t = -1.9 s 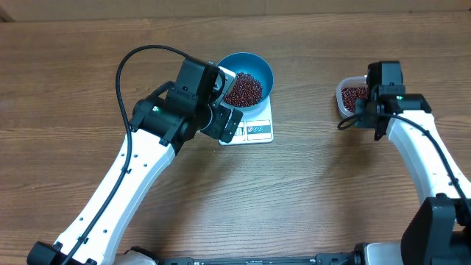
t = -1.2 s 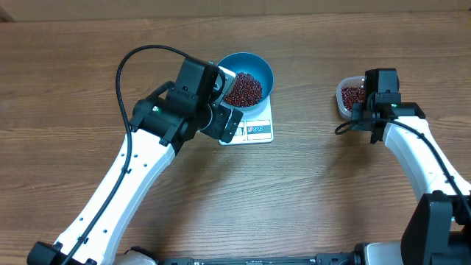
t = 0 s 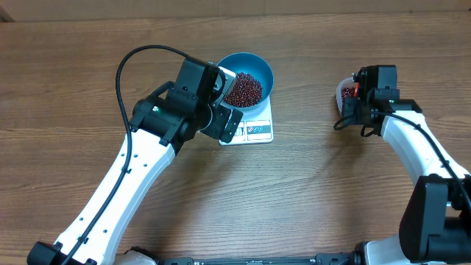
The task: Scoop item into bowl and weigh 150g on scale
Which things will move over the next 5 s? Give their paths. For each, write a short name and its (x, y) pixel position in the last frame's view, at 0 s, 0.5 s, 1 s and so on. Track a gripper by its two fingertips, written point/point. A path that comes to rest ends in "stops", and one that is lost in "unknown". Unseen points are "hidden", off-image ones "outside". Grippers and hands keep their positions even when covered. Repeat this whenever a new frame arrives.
red measuring scoop: (358, 92) (359, 93) (359, 95) (358, 97) (357, 96) (358, 90) (358, 84) (329, 73) (285, 66) (266, 68) (257, 71)
robot's right gripper: (352, 111)/(352, 111) (350, 110)/(350, 110) (348, 110)/(348, 110) (352, 111)/(352, 111) (362, 111)/(362, 111) (375, 110)/(375, 110) (370, 102)/(370, 102) (339, 90)/(339, 90) (291, 83)/(291, 83) (276, 82)/(276, 82) (267, 87)/(267, 87)

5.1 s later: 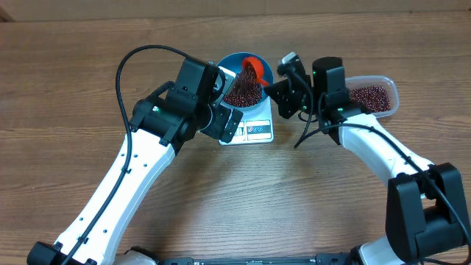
red measuring scoop: (255, 72) (251, 77) (251, 74) (256, 70) (258, 76) (258, 74) (292, 75) (334, 78) (376, 80) (374, 87) (361, 96)
robot's right gripper: (267, 89)/(267, 89) (265, 94)/(265, 94) (267, 92)/(267, 92) (268, 84)/(269, 83) (269, 87)/(269, 87) (268, 82)/(268, 82) (280, 81)/(280, 81) (312, 86)/(312, 86) (383, 85)/(383, 85) (368, 101)/(368, 101) (359, 105)/(359, 105)

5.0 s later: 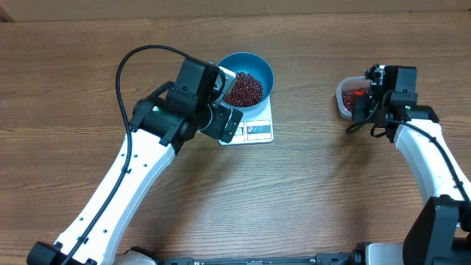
red measuring scoop: (361, 96) (353, 98) (363, 102) (363, 102) (378, 101) (364, 97) (362, 97) (361, 95) (371, 88) (355, 77) (301, 61)
robot's right gripper: (359, 105)/(359, 105) (353, 104)/(353, 104) (369, 104)/(369, 104) (375, 103)/(375, 103) (386, 102)/(386, 102) (365, 104)/(365, 104) (365, 103)/(365, 103) (369, 101)/(369, 101) (383, 97)/(383, 97) (367, 88)/(367, 88) (316, 71)/(316, 71)

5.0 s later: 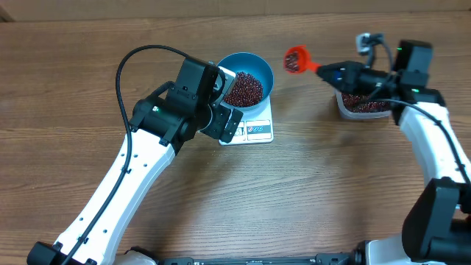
red measuring scoop: (301, 61) (265, 68) (257, 66) (255, 65) (255, 64) (255, 64) (257, 64) (259, 65) (260, 66) (258, 70) (257, 71)
robot's right gripper: (316, 71)/(316, 71) (278, 77)/(278, 77) (268, 75)/(268, 75) (267, 75)/(267, 75) (267, 74)/(267, 74) (267, 74)/(267, 74) (268, 73)/(268, 73) (271, 75)/(271, 75) (271, 76)/(271, 76) (269, 79)/(269, 79) (269, 80)/(269, 80)

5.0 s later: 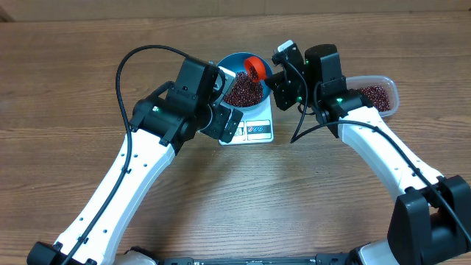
red measuring scoop: (257, 71) (255, 73) (255, 74) (255, 71) (257, 67) (298, 46) hidden hidden hidden hidden (351, 99)
robot's right gripper: (269, 80)/(269, 80) (267, 82)/(267, 82) (267, 82)/(267, 82) (267, 83)/(267, 83) (272, 79)/(272, 79) (302, 64)/(302, 64) (368, 88)/(368, 88) (356, 105)/(356, 105) (361, 104)/(361, 104) (350, 105)/(350, 105) (355, 104)/(355, 104)

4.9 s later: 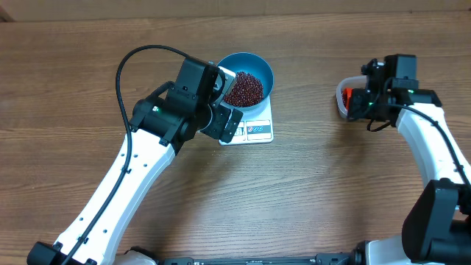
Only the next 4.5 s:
red measuring scoop: (350, 98) (357, 98) (363, 95) (363, 82) (333, 69) (292, 61) (277, 64) (277, 66) (277, 66) (267, 70)
robot's right gripper: (352, 105)/(352, 105) (372, 103)/(372, 103) (373, 100)/(373, 100) (374, 91)/(374, 91) (346, 77)/(346, 77) (302, 70)/(302, 70) (290, 75)/(290, 75) (290, 75)/(290, 75) (289, 76)/(289, 76) (277, 81)/(277, 81)

